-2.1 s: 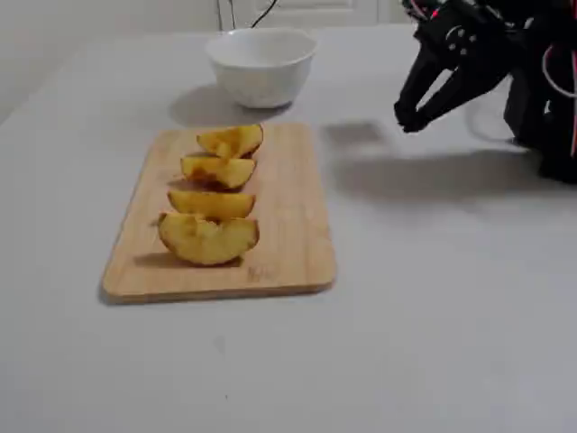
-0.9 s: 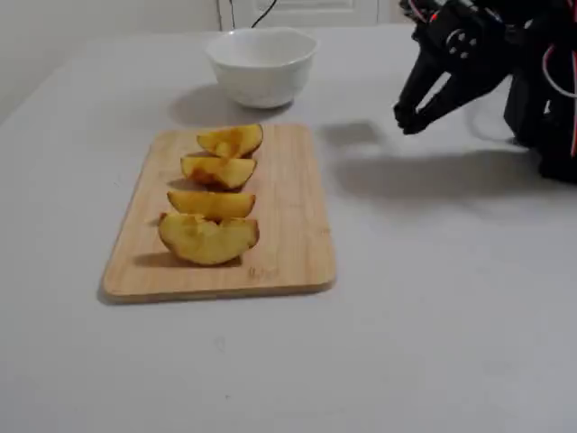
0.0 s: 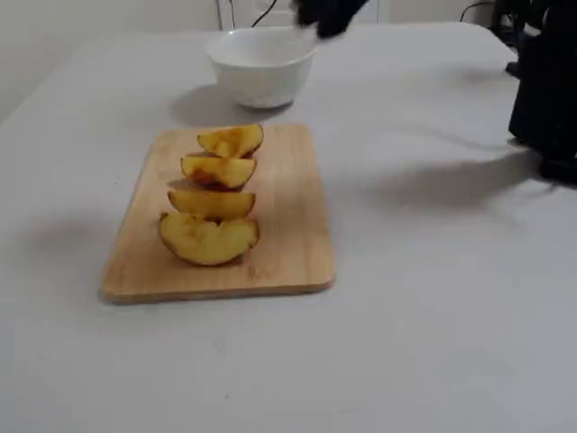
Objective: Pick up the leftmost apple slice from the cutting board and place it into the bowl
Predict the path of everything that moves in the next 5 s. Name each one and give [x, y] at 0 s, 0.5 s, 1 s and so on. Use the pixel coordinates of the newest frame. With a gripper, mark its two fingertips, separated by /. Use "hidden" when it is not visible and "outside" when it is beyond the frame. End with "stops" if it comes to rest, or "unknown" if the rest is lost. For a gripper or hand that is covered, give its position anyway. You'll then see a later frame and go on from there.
apple slice: [208, 238] [208, 238] [208, 238] [208, 238] [210, 236] [212, 222] [223, 156] [236, 76] [250, 24] [264, 71] [265, 76]
black robot gripper: [302, 23]/[323, 35] [217, 166]/[265, 148] [203, 230]/[252, 200] [190, 260]/[240, 225] [194, 259]/[234, 230] [206, 249]/[234, 221] [216, 176]/[241, 158] [226, 88]/[250, 82] [235, 26]/[262, 29] [243, 56]/[279, 57] [258, 25]/[276, 30]

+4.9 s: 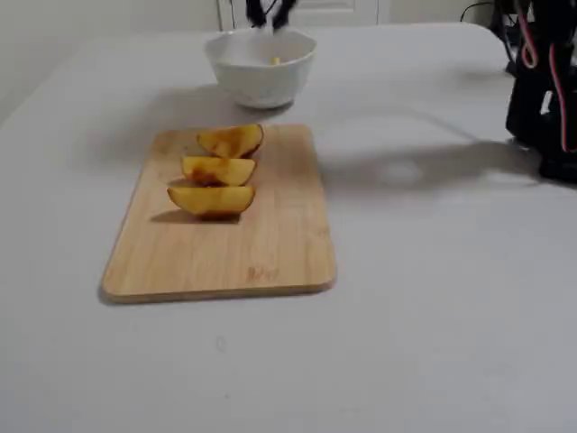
black robot gripper: [258, 25]/[276, 30] outside outside outside [387, 115]/[395, 124] stops

